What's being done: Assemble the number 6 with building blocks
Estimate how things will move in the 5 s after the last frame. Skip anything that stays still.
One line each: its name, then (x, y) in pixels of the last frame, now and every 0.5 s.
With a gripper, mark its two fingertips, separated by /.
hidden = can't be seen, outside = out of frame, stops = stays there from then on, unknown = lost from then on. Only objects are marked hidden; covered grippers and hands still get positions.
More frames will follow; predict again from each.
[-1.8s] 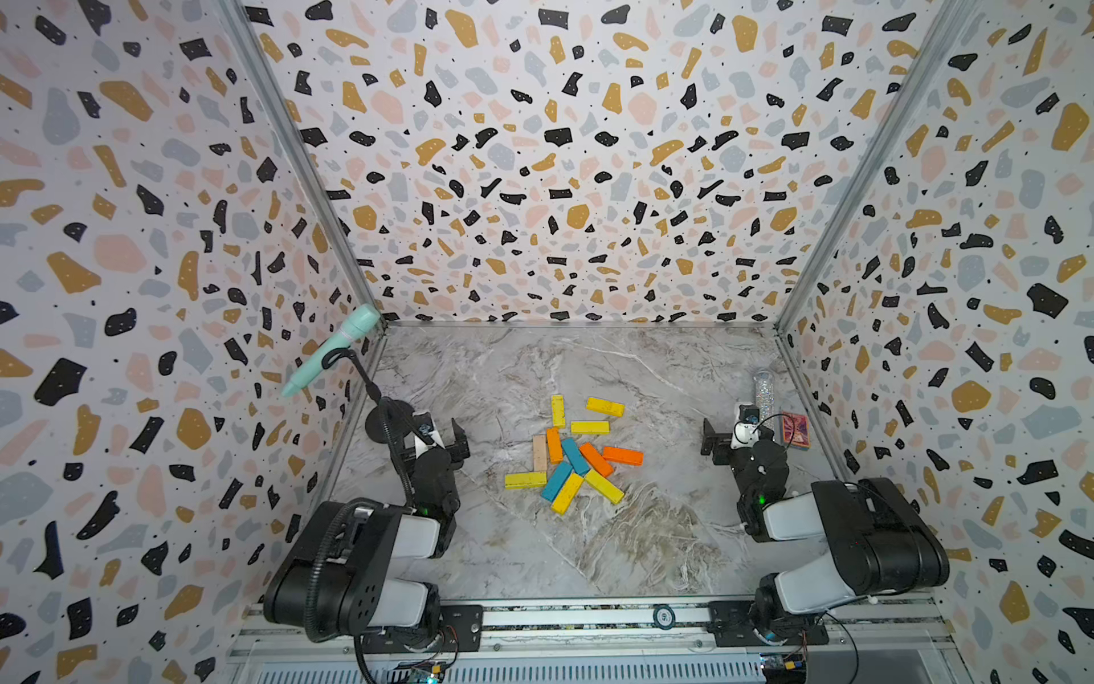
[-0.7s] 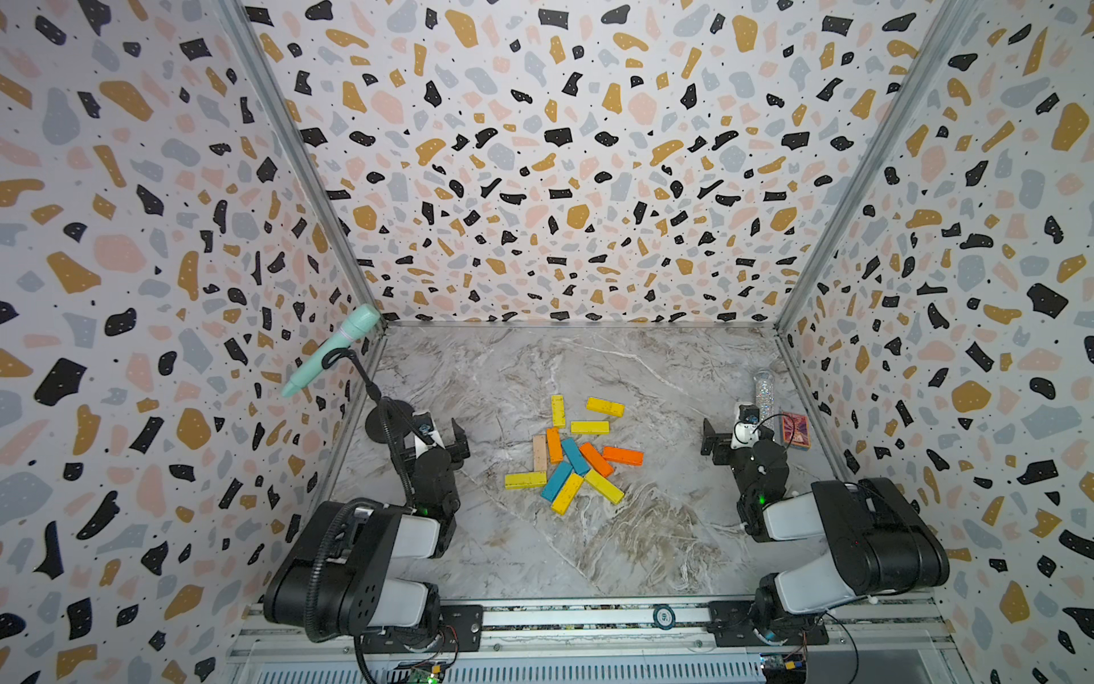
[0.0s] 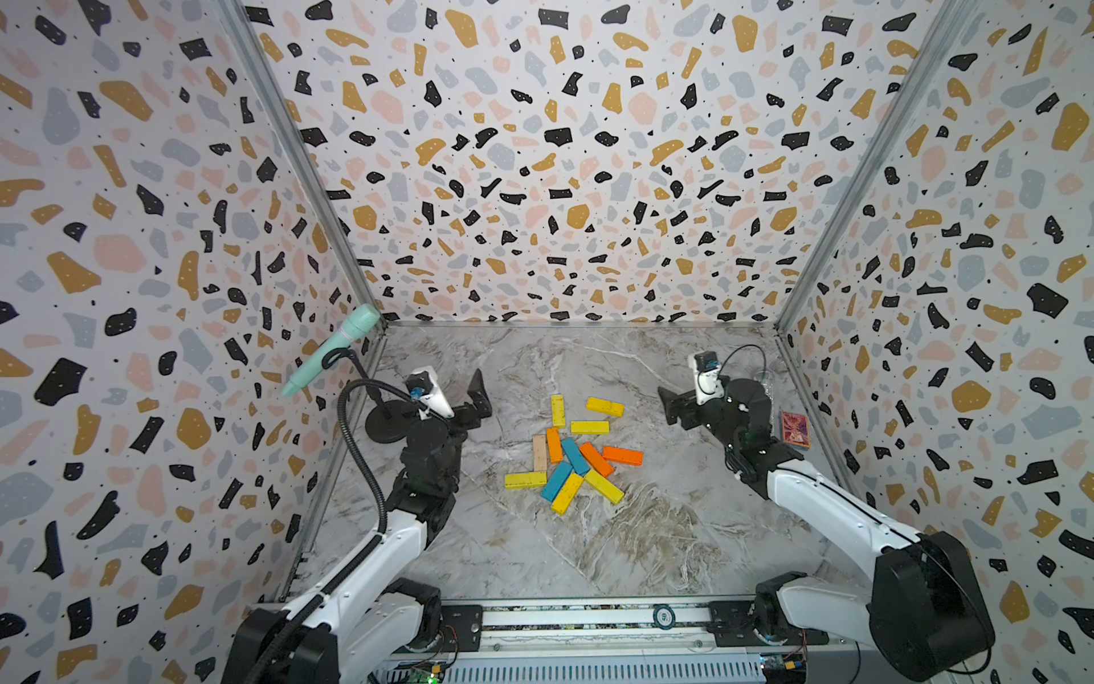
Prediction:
orange block: (622, 455) (622, 455) (621, 454) (637, 446) (651, 435) (653, 431) stops
left gripper: (439, 376)/(479, 371) (458, 402)/(494, 397) (465, 412)/(501, 407) stops
right gripper: (658, 388)/(689, 386) (628, 441)/(641, 429) (615, 460)/(622, 445) (632, 451)/(640, 438) (646, 440)/(655, 429) (638, 427)/(650, 417) (632, 434)/(642, 424) (636, 442)/(644, 432) (643, 441)/(649, 431) (640, 435)/(646, 424) (637, 436)/(643, 424)

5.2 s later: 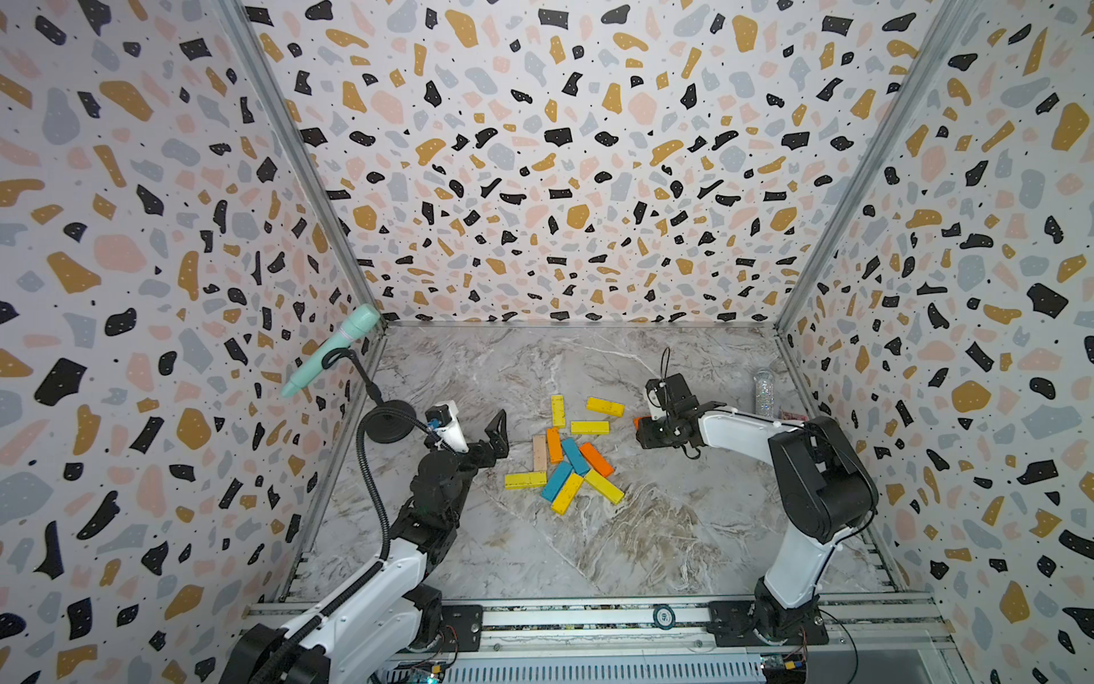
yellow block: (605, 407) (605, 407) (605, 407) (605, 407) (605, 407) (604, 406) (605, 406) (615, 414) (627, 429) stops
left gripper: (468, 414)/(504, 410) (468, 414)/(504, 410) (468, 414)/(504, 410) (468, 414)/(504, 411) (468, 414)/(504, 412) (468, 414)/(504, 412) (469, 414)/(505, 412) (476, 413)/(511, 412) (505, 411)/(536, 413) (542, 413)/(567, 417) (579, 414)/(597, 422)
right gripper: (636, 438)/(643, 426) (642, 435)/(647, 423) (642, 431)/(647, 419) (632, 426)/(638, 413) (610, 419)/(618, 404) (599, 411)/(608, 399) (598, 410)/(609, 400) (607, 417)/(619, 409) (624, 428)/(637, 422) (641, 416)/(651, 409) (658, 404)/(665, 396)

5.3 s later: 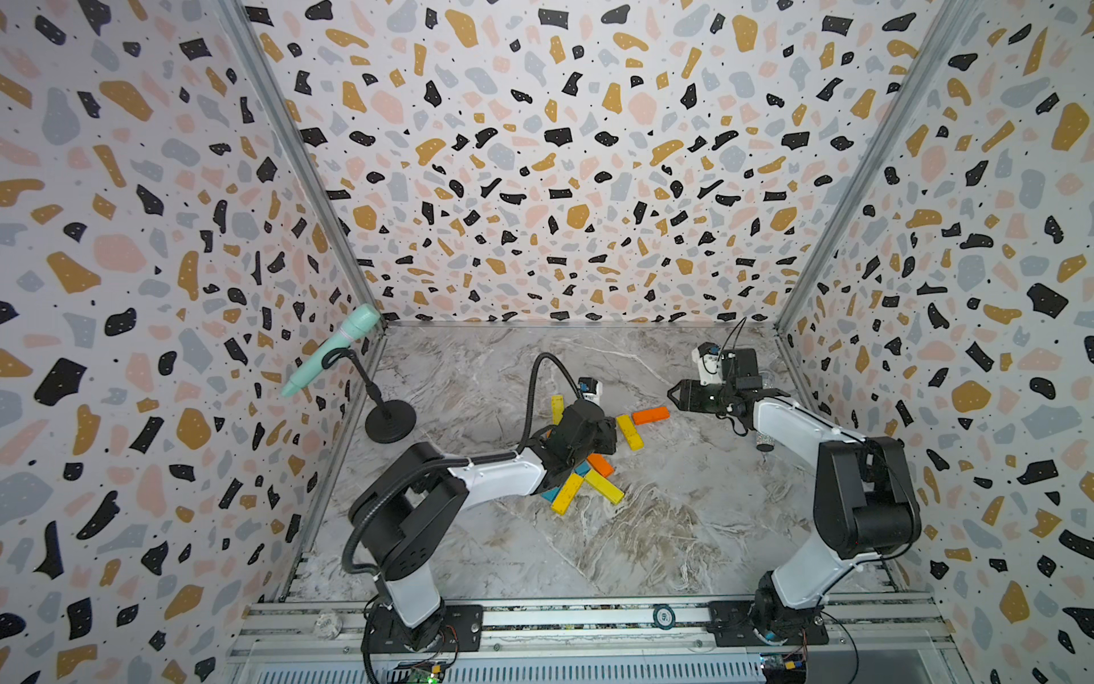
yellow block: (603, 486) (603, 486) (603, 486) (603, 486) (603, 486) (603, 486) (603, 486) (603, 486) (605, 486) (613, 483) (641, 472)
left gripper: (602, 416)/(615, 424) (619, 420)/(628, 429) (624, 421)/(631, 430) (621, 419)/(627, 427) (620, 415)/(627, 424) (619, 412)/(626, 420) (602, 396)/(614, 402) (525, 365)/(556, 363) (487, 406)/(520, 404) (480, 400)/(515, 397) (491, 403)/(524, 402)
right gripper: (668, 397)/(673, 388) (660, 403)/(666, 395) (655, 407)/(662, 400) (653, 410)/(660, 404) (656, 410)/(663, 404) (666, 410)/(673, 404) (659, 419)/(668, 411) (605, 462)/(618, 450) (599, 493)/(613, 480) (605, 487)/(620, 477) (631, 475)/(648, 468)

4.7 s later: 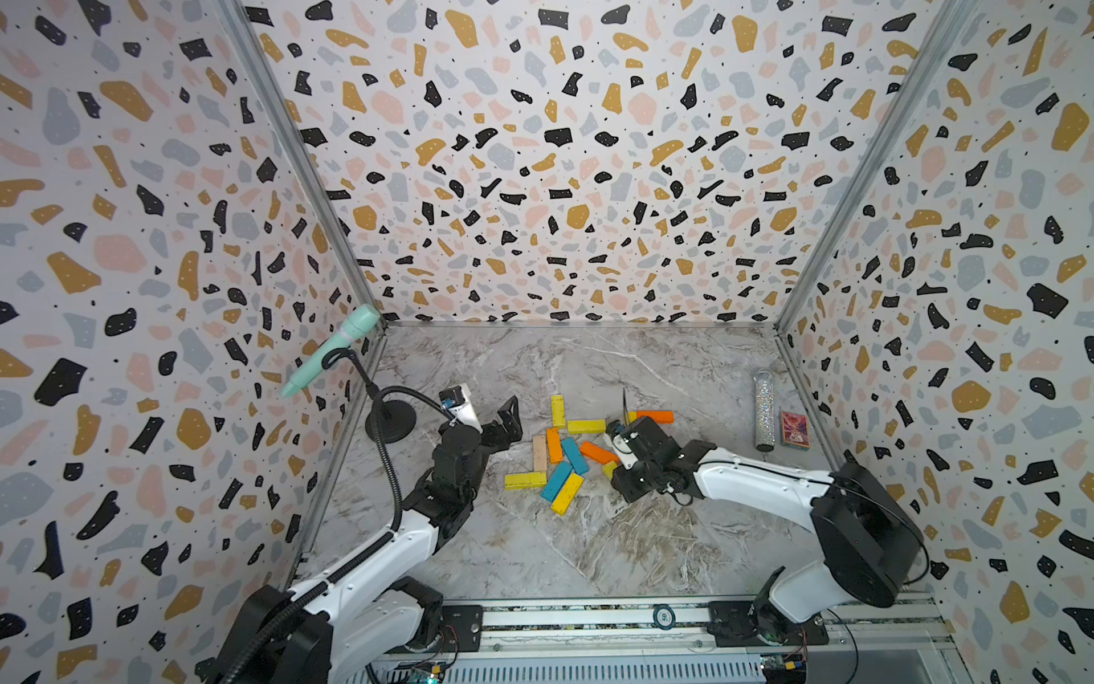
yellow block: (621, 479) (655, 467) (646, 467) (639, 469) stops
left gripper: (480, 400)/(516, 397) (497, 405)/(530, 405) (508, 407)/(537, 409) (511, 405)/(538, 409) (547, 419)/(563, 425) (593, 446)/(603, 453) (613, 454)/(619, 461) stops
right gripper: (612, 484)/(627, 474) (644, 469)/(662, 463) (638, 470)/(653, 465) (631, 470)/(646, 465) (644, 482)/(653, 476) (648, 491)/(655, 484) stops

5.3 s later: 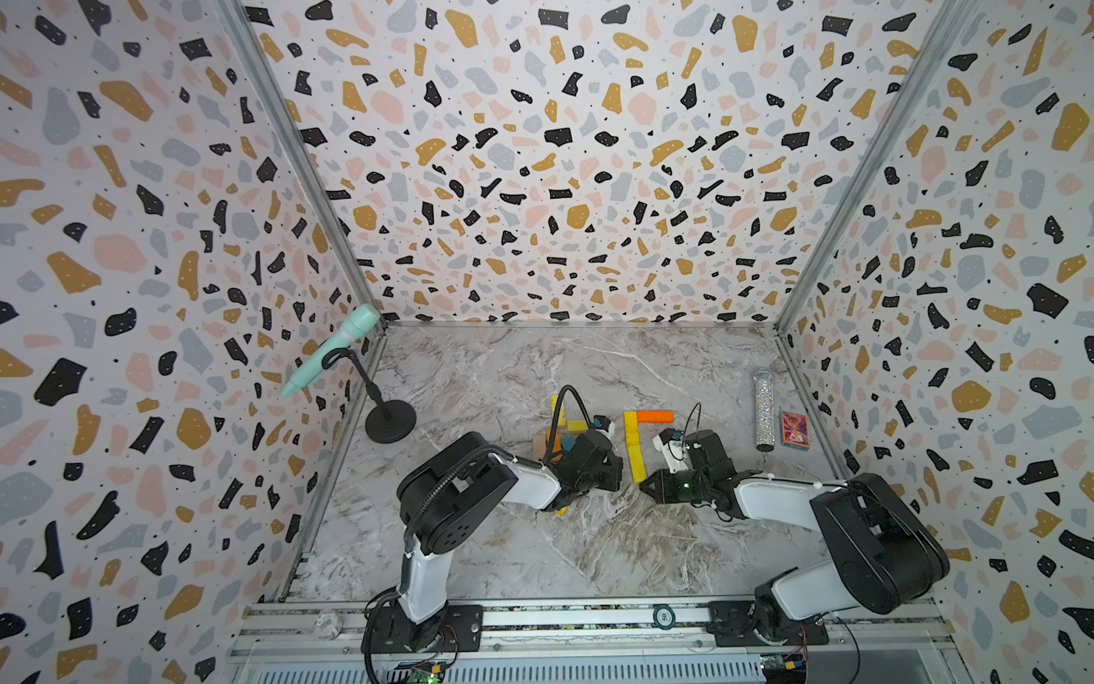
left gripper: (617, 455)/(624, 463) (617, 455)/(624, 463) (621, 451)/(626, 460) (621, 448)/(627, 457) (621, 448)/(627, 457) (621, 448)/(627, 457) (621, 448)/(627, 457) (620, 447)/(627, 456) (611, 430)/(621, 437) (538, 389)/(564, 389) (478, 405)/(511, 401)
right gripper: (639, 489)/(646, 482) (643, 487)/(650, 481) (643, 489)/(650, 482) (643, 489)/(650, 482) (653, 486)/(660, 479) (650, 483)/(657, 477) (647, 482)/(654, 475) (644, 487)/(651, 480) (639, 493)/(646, 486) (613, 466)/(624, 457) (589, 452)/(603, 440)

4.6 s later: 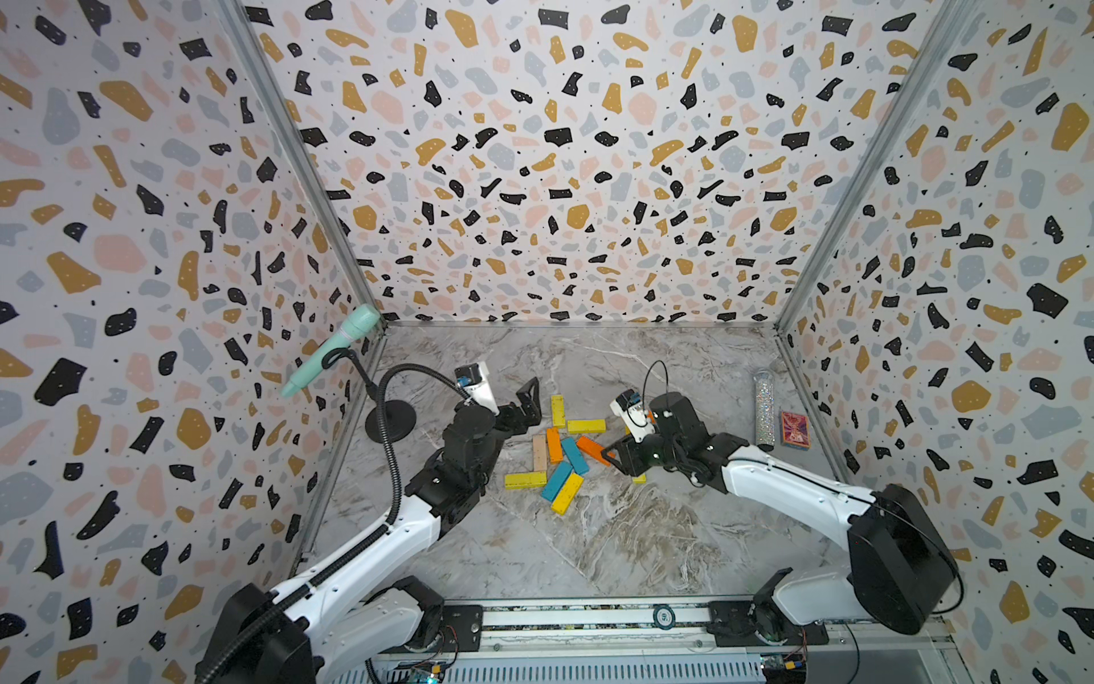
orange block: (597, 451) (597, 451) (597, 450) (628, 433) (671, 446) (680, 454) (675, 454) (667, 452) stops
left gripper: (508, 381)/(538, 378) (470, 410)/(504, 407) (465, 407)/(501, 402) (478, 410)/(512, 408) (499, 413)/(530, 413) (508, 412)/(536, 414) stops
right gripper: (602, 453)/(615, 443) (586, 451)/(600, 439) (586, 450)/(600, 439) (620, 433)/(633, 422) (663, 444)/(677, 438) (670, 449)/(686, 444) (662, 450)/(676, 444) (651, 450)/(663, 442) (644, 451)/(655, 441) (644, 456)/(655, 446) (644, 460)/(655, 450)

